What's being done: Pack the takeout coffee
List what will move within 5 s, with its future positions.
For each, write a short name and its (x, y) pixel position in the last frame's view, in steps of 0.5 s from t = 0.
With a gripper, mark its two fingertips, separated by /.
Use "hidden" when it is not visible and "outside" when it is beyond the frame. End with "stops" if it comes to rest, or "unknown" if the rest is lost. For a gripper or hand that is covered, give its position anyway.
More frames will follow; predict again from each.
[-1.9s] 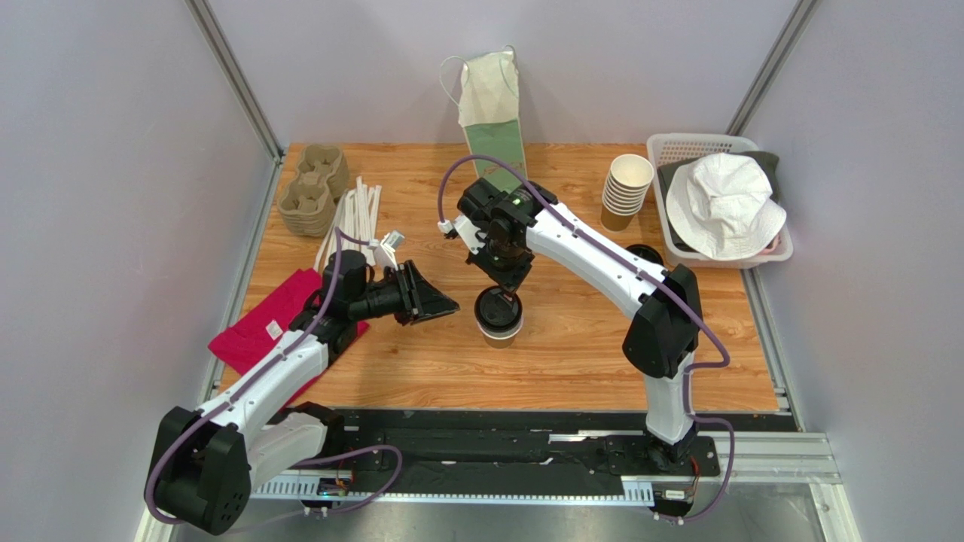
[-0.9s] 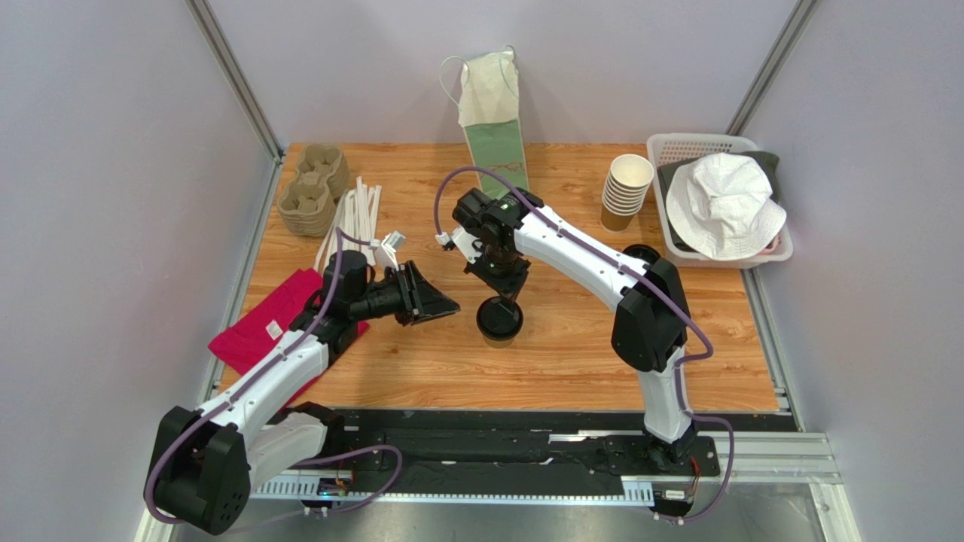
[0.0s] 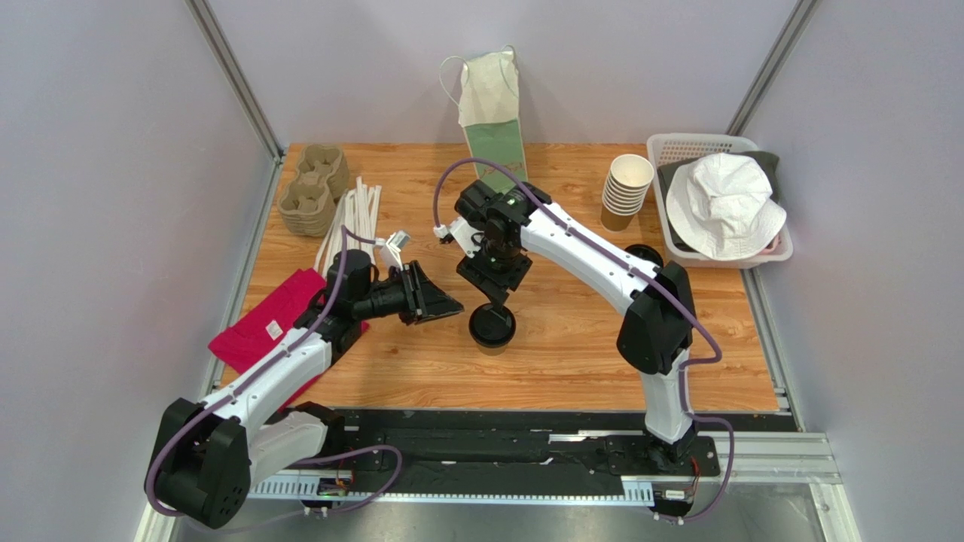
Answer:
coffee cup with black lid: (493, 328) (493, 328) (493, 328) (493, 328) (497, 327) (497, 327) (497, 327) (497, 327) (497, 327) (504, 318) (512, 312)
robot's left gripper: (458, 309)/(463, 306) (474, 314)/(476, 313) (488, 327)/(488, 327) (490, 331)/(490, 331) (494, 329)/(494, 329) (496, 328)/(496, 328) (496, 326)/(496, 326) (493, 312)/(493, 312) (470, 358)/(470, 358) (487, 340)/(487, 340) (488, 311)/(488, 311)
robot's right gripper: (500, 306)/(513, 289) (511, 297)/(511, 297) (495, 313)/(495, 313) (496, 332)/(496, 332) (499, 331)/(499, 331) (498, 330)/(498, 330) (499, 329)/(499, 329) (495, 310)/(497, 310) (520, 347)/(530, 348) (521, 341)/(529, 343) (534, 324)/(539, 326)

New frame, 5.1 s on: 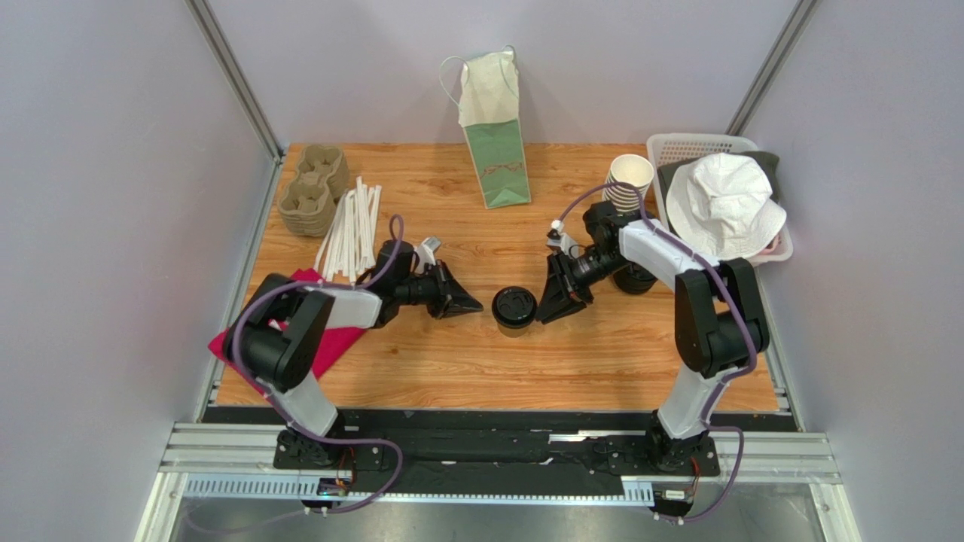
robot's left gripper: (483, 307)/(483, 307) (511, 307)/(511, 307) (519, 312)/(519, 312) (520, 317)/(520, 317) (521, 318)/(521, 318) (520, 318)/(520, 318) (520, 310)/(522, 310) (478, 275)/(491, 275) (477, 281)/(489, 280) (459, 283)/(471, 280) (447, 280)/(459, 279)
robot's right gripper: (536, 318)/(540, 321) (521, 292)/(522, 293) (516, 302)/(517, 302) (516, 307)/(516, 307) (515, 309)/(515, 309) (514, 309)/(514, 310) (502, 286)/(504, 287) (536, 312)/(546, 313) (542, 316)/(547, 316) (526, 292)/(531, 292) (497, 278)/(502, 278)

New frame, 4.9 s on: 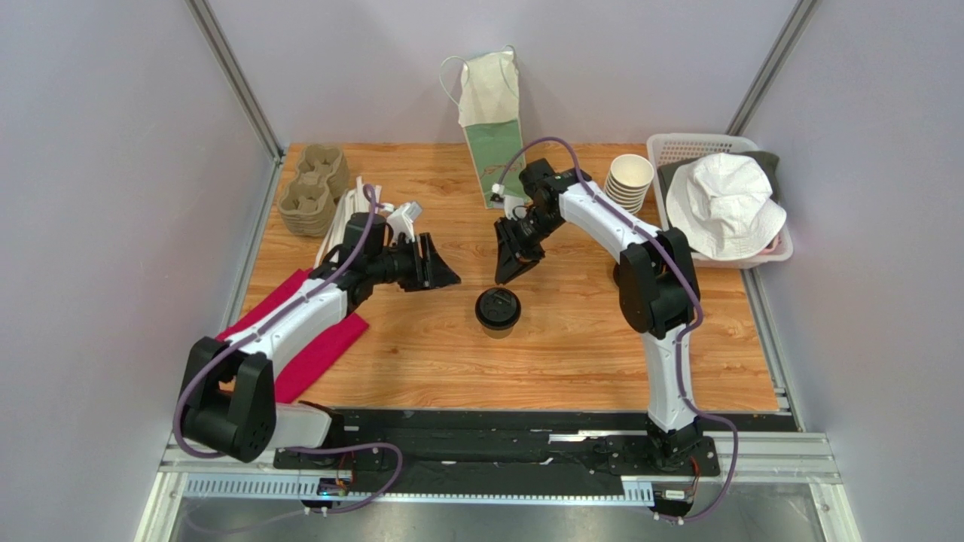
robot's left gripper: (448, 280)/(459, 279) (472, 298)/(478, 303) (495, 304)/(498, 307) stops
robot's right gripper: (499, 281)/(503, 281) (527, 268)/(532, 268) (521, 286)/(527, 286) (517, 295)/(522, 295) (517, 298)/(520, 298) (516, 299)/(517, 299) (515, 295)/(517, 295) (519, 291)/(522, 291) (521, 304)/(522, 304) stops

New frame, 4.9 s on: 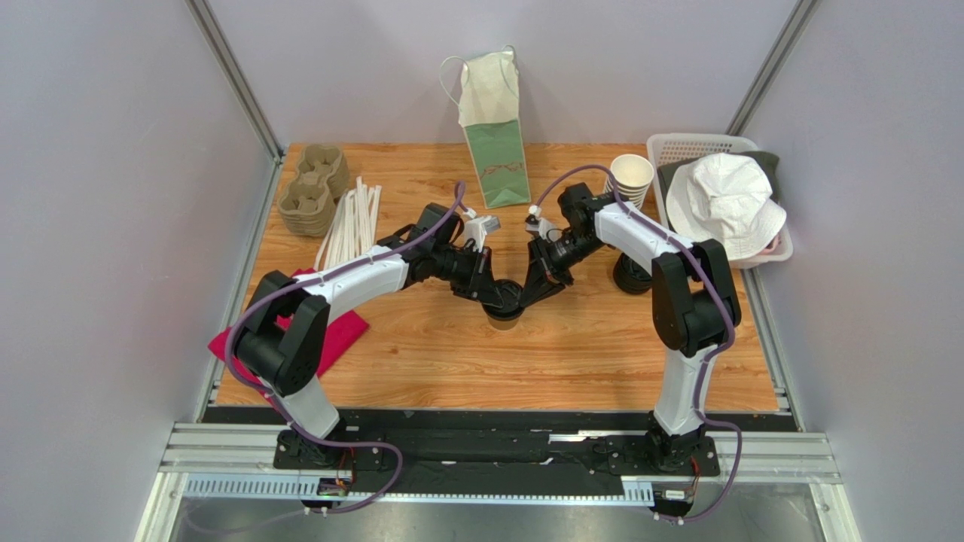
robot's left gripper: (502, 304)/(502, 304) (502, 303)/(502, 303) (502, 303)/(502, 303) (502, 303)/(502, 303) (502, 303)/(502, 303) (502, 303)/(502, 303) (502, 303)/(502, 303) (502, 302)/(502, 302) (499, 301)/(499, 301) (490, 288)/(501, 292) (402, 243)/(420, 247)
robot's right gripper: (521, 304)/(522, 305) (530, 293)/(532, 293) (539, 299)/(541, 299) (536, 302)/(538, 303) (530, 303)/(532, 304) (529, 298)/(531, 299) (526, 302)/(529, 303) (523, 303)/(526, 304) (519, 298)/(523, 300) (519, 285)/(538, 285) (513, 315)/(533, 292)

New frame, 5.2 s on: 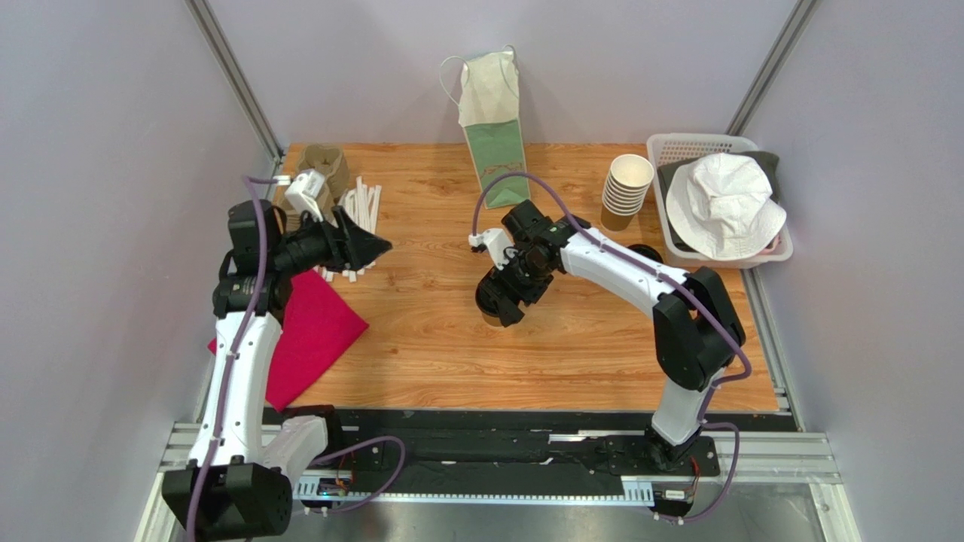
coffee cup with black lid: (497, 300) (454, 282) (416, 271) stops
robot's left gripper: (373, 243)/(391, 244) (355, 250)/(373, 249) (343, 256)/(362, 252) (313, 225)/(342, 224) (288, 170)/(310, 170) (306, 191)/(323, 192) (309, 192)/(329, 193) (313, 188)/(333, 190) (322, 189)/(328, 189) (324, 186)/(324, 186) (310, 167)/(310, 167)
robot's right gripper: (505, 323)/(524, 300) (458, 302)/(477, 279) (414, 286)/(435, 264) (426, 239)/(452, 214) (493, 244)/(524, 224) (496, 253)/(528, 233) (499, 249)/(532, 230) stops

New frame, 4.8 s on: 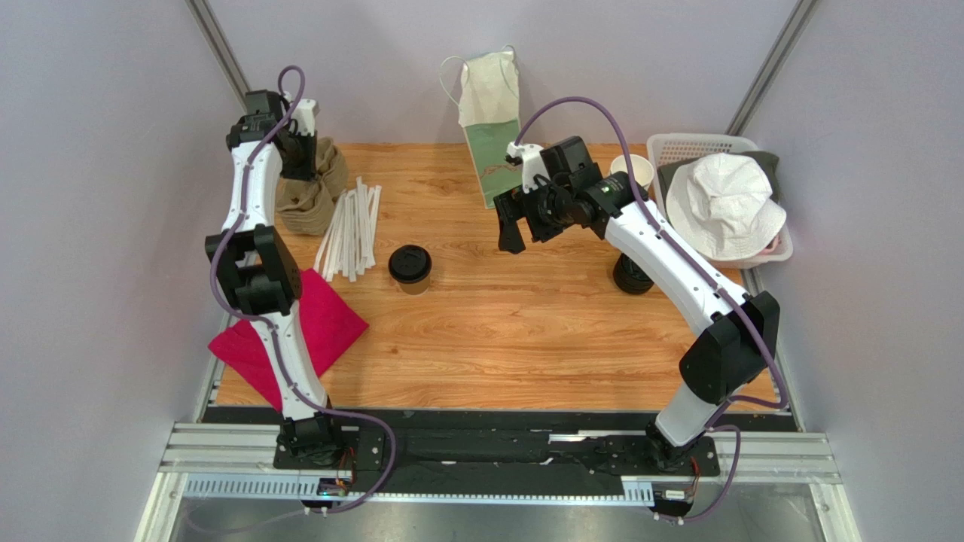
brown pulp cup carrier: (310, 176) (307, 171) (307, 165) (326, 194) (316, 265) (326, 245) (373, 200) (394, 205) (408, 220) (416, 224) (416, 224)
robot's left gripper: (317, 178)/(317, 178) (307, 171)/(307, 171) (303, 163)/(303, 163) (322, 189)/(322, 189) (311, 273)/(311, 273) (310, 260)/(310, 260) (370, 184)/(370, 184) (394, 204)/(394, 204) (401, 218)/(410, 223) (380, 174)/(409, 189) (369, 185)/(402, 200)
robot's right gripper: (502, 246)/(534, 229) (502, 246)/(534, 230) (501, 246)/(534, 230) (511, 240)/(544, 226) (519, 238)/(553, 223) (520, 240)/(554, 225) (525, 236)/(559, 223) (545, 200)/(583, 189) (540, 151)/(580, 143) (524, 112)/(564, 110) (505, 103)/(542, 102)

